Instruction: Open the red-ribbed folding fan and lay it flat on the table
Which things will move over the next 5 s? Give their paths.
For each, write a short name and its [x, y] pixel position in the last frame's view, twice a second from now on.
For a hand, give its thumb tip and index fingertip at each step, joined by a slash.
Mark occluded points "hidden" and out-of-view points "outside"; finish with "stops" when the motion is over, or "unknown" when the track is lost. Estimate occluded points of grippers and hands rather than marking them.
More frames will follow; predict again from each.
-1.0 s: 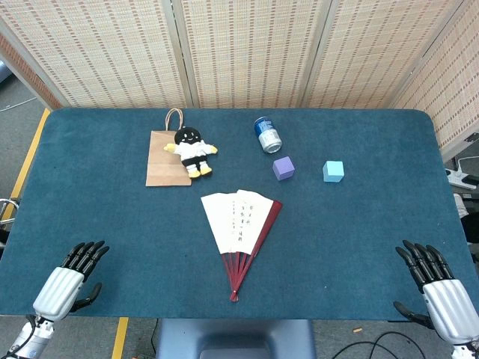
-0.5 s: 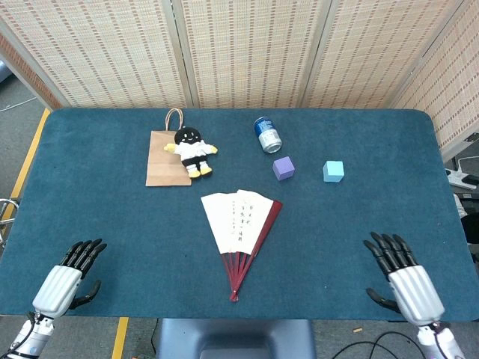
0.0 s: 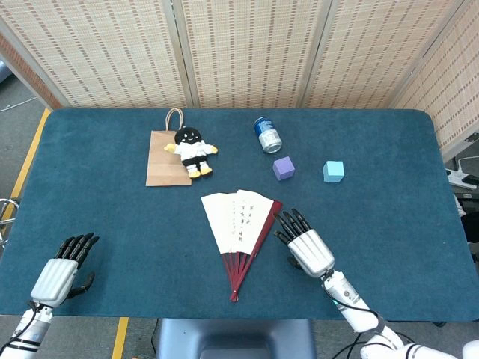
red-ribbed folding fan: [239, 230] [239, 230] [235, 229] [230, 224] [217, 212] [192, 196] [169, 198] [165, 200] [186, 183] [203, 185] [218, 205]
left robot hand: [93, 273]/[99, 237] [85, 268]/[90, 233] [82, 263]/[87, 229] [84, 258]/[90, 229] [102, 256]/[107, 232] [138, 254]/[137, 218] [145, 238]/[136, 201] [131, 224]/[125, 196] [122, 227]/[121, 210] [117, 232]/[116, 212] [114, 236]/[103, 199]
right robot hand: [290, 259]/[275, 233] [260, 240]/[253, 227] [250, 236]/[243, 223] [243, 233]/[235, 217] [226, 220]/[220, 203] [199, 199]/[196, 184] [176, 199]/[173, 184] [181, 192]/[180, 178] [211, 201]/[207, 187] [238, 213]/[234, 199] [266, 224]/[264, 211]

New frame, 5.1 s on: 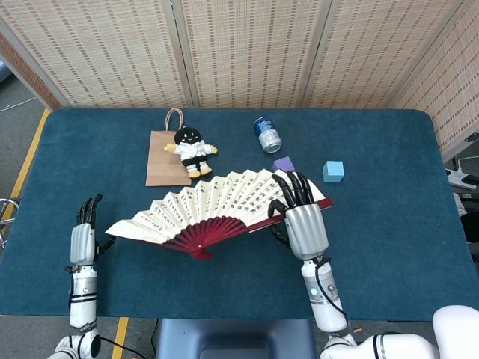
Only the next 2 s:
red-ribbed folding fan: [221, 209] [254, 219] [283, 230] [278, 236] [278, 236]
left robot hand: [114, 236]/[101, 196] [103, 231]/[94, 201] [102, 231]/[94, 200] [104, 238]/[98, 205] [107, 263]/[109, 228]
right robot hand: [272, 226]/[270, 214] [302, 248]/[302, 233] [342, 262]/[339, 214] [367, 273]/[356, 223] [402, 277]/[409, 222]

